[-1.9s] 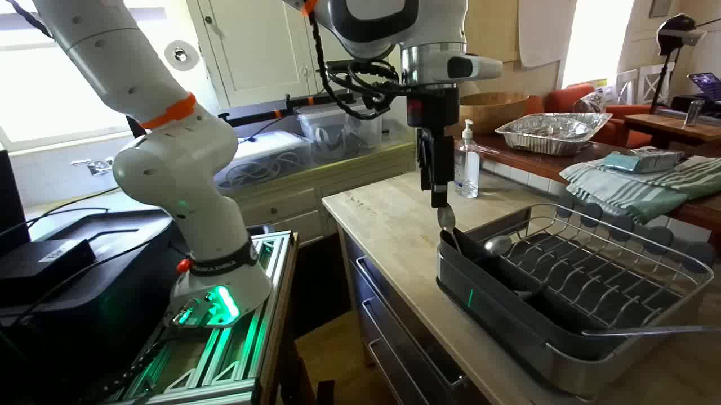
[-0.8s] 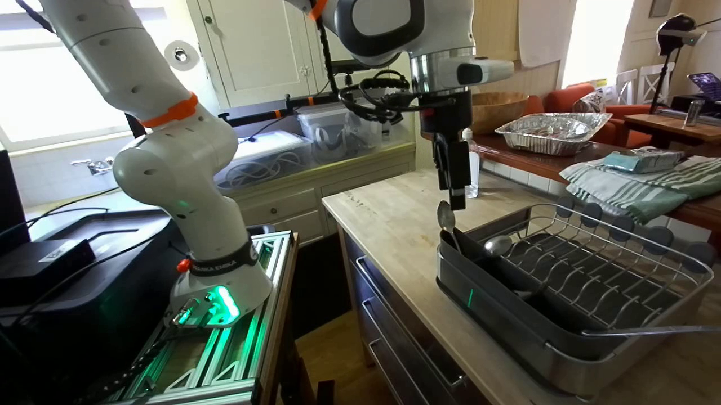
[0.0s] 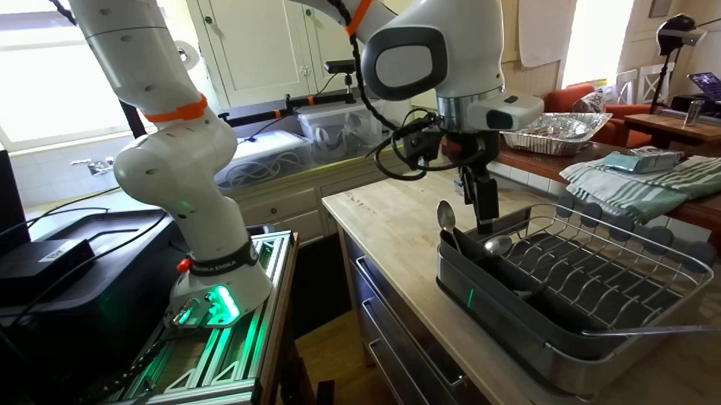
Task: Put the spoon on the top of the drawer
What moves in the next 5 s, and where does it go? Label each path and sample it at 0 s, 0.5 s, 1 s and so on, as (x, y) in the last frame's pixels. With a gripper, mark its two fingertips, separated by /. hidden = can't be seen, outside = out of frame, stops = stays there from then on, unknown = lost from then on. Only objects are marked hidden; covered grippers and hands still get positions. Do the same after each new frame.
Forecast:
long metal spoon: (456, 241) (456, 241) (456, 241) (456, 241) (456, 241) (458, 243) (461, 239) (465, 227) (469, 209) (474, 191) (468, 175)
round-bowled metal spoon: (493, 249) (493, 249) (493, 249) (493, 249) (493, 249) (493, 249) (493, 249) (489, 251) (485, 257) (482, 263) (482, 263)
gripper: (484, 233)/(471, 206) (479, 236)/(461, 209) (476, 228)/(457, 203) (467, 219)/(447, 197) (458, 223)/(441, 208) (450, 221)/(446, 217) (457, 216)/(454, 215) (459, 203)/(458, 202) (458, 183)/(456, 182) (458, 158)/(456, 158) (451, 146)/(448, 147)

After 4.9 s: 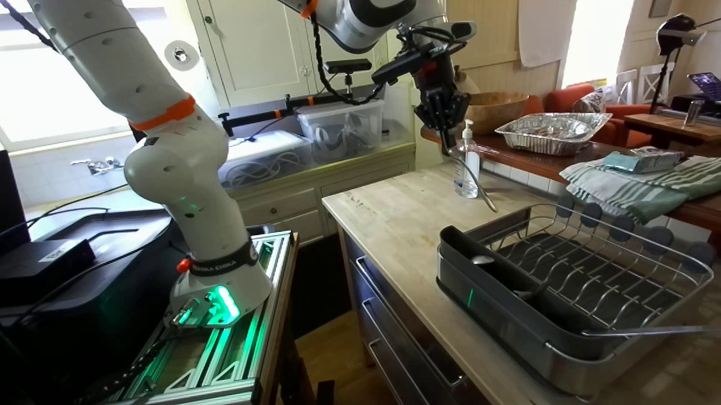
long metal spoon: (470, 174) (459, 178) (455, 187) (451, 198) (449, 209) (454, 211) (458, 214) (458, 216) (460, 221) (462, 226) (463, 231)
gripper: (452, 147)/(450, 147) (441, 152)/(438, 152) (438, 164)/(435, 164) (440, 181)/(437, 181) (441, 199)/(439, 199) (448, 200)/(446, 200) (451, 201)/(448, 202) (451, 203)/(448, 203) (451, 208)/(449, 208) (456, 217)/(454, 217) (460, 224)/(458, 224)

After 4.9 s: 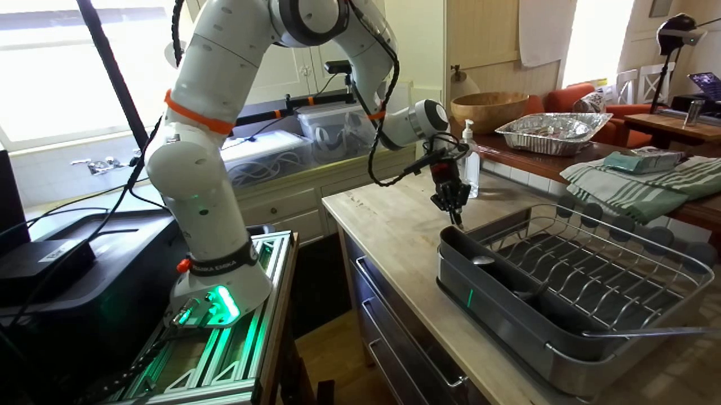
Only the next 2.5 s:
gripper: (459, 222)/(457, 223) (456, 241)/(451, 242) (459, 240)/(450, 242) (462, 224)/(441, 226) (464, 201)/(442, 201) (465, 178)/(444, 175)

